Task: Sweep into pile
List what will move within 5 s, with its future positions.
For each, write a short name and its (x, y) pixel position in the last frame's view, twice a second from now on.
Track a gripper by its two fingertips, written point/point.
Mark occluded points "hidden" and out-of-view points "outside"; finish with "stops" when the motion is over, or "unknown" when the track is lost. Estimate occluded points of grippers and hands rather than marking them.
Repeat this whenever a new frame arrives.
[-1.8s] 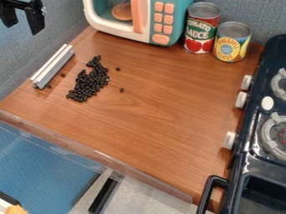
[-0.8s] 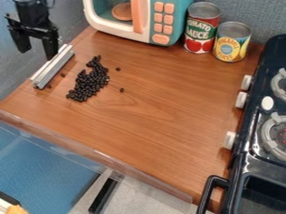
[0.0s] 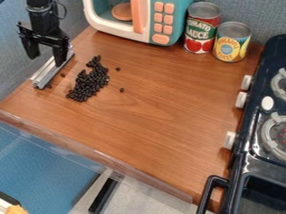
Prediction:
silver metal bar: (53, 67) (53, 67) (53, 67) (53, 67) (53, 67) (52, 67) (52, 67) (55, 69) (62, 71) (75, 74) (89, 76)
pile of black beans: (89, 81) (89, 81) (89, 81) (89, 81) (89, 81) (89, 81) (89, 81) (89, 81) (89, 81) (92, 82) (98, 84)
black robot gripper: (34, 58)/(59, 66) (36, 61)/(59, 69) (38, 63)/(58, 70) (40, 65)/(56, 72) (38, 69)/(60, 76) (41, 68)/(57, 74) (42, 67)/(55, 73) (44, 69)/(57, 75) (51, 72)/(65, 78) (64, 75)/(78, 80) (78, 77)/(92, 82)

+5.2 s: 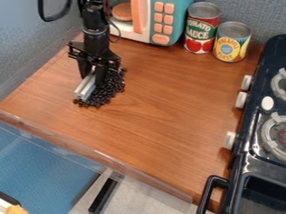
silver metal bar: (95, 78) (112, 83) (122, 87) (122, 79) (92, 51) (70, 44) (68, 50) (70, 55) (72, 56) (80, 61) (92, 66)
pile of black beans: (104, 86) (119, 91) (130, 95) (141, 99) stops
black robot gripper: (85, 79)/(99, 84) (101, 84)/(115, 89) (112, 88)/(126, 93) (112, 79)/(126, 85) (82, 49)/(96, 56) (62, 43)/(74, 49) (60, 50)/(71, 58) (62, 55)/(73, 63) (63, 57)/(74, 65) (72, 61)/(82, 69) (84, 65)/(94, 73)

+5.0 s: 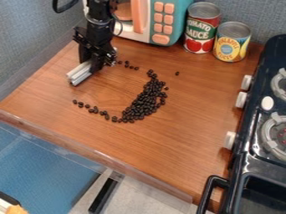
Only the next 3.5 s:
silver metal bar: (92, 66) (99, 67) (106, 69) (118, 74) (127, 77) (121, 68) (95, 54) (88, 62)
black robot gripper: (84, 65)/(94, 73) (92, 66)/(100, 75) (99, 67)/(107, 77) (110, 72)/(118, 82) (119, 75)/(126, 85) (113, 67)/(120, 77) (87, 52)/(96, 61) (79, 60)/(90, 70)

